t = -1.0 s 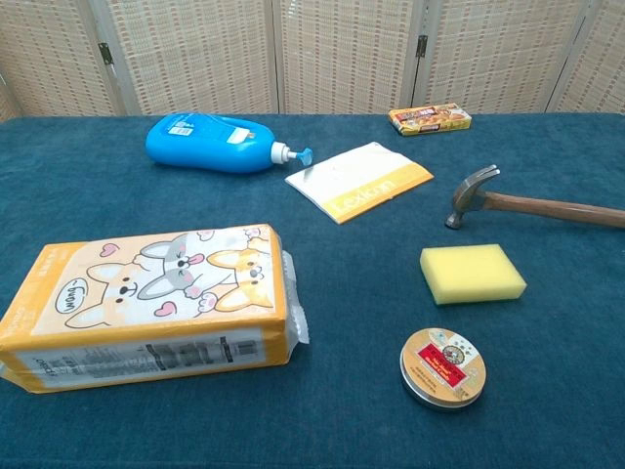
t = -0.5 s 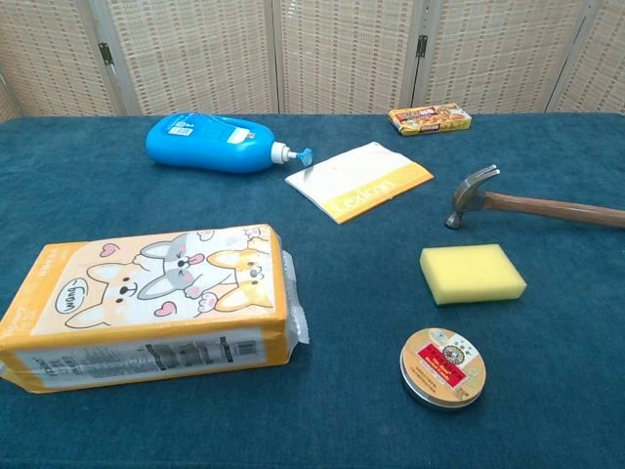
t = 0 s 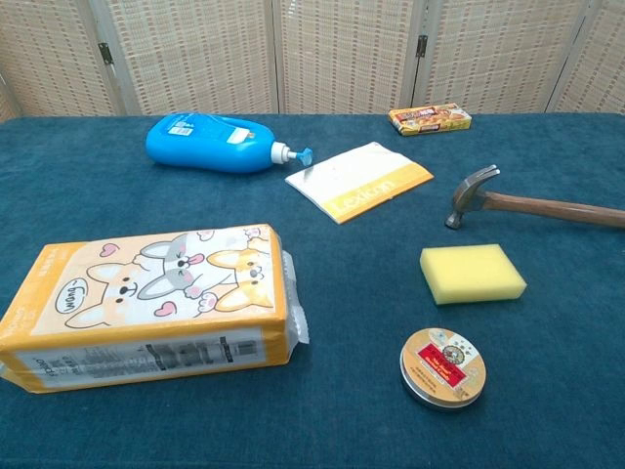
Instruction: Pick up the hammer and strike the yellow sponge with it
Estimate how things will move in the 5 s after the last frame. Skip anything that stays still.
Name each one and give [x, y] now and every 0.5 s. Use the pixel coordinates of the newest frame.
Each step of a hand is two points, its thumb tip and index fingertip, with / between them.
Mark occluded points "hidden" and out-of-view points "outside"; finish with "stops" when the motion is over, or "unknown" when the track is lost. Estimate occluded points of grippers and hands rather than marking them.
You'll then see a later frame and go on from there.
claw hammer with wooden handle: [540, 204] [540, 204] [540, 204] [540, 204] [540, 204] [540, 204] [540, 204] [540, 204] [541, 202] [552, 186] [570, 165]
five-fingered robot hand: outside [599, 180]/[579, 150] [547, 198]/[534, 176] [522, 211]/[513, 192] [511, 215]/[504, 202] [510, 214]/[504, 213] [507, 214]/[500, 212] [507, 213]/[495, 213] [508, 210]/[495, 214] [518, 194]/[503, 198] [538, 176]/[522, 181]

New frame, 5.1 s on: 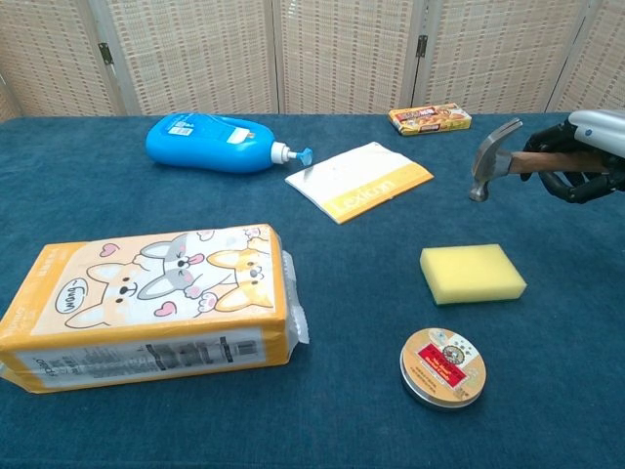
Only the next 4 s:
claw hammer with wooden handle: [572, 162] [572, 187] [547, 197] [541, 200] [543, 217] [532, 185] [511, 203] [510, 208] [510, 208]
five-fingered robot hand: [541, 174]/[524, 179] [549, 201]/[530, 206] [522, 211]/[503, 217] [515, 214]/[497, 221] [516, 229]/[500, 237] [503, 193]/[487, 195] [506, 192]/[488, 169] [556, 179]/[529, 123] outside

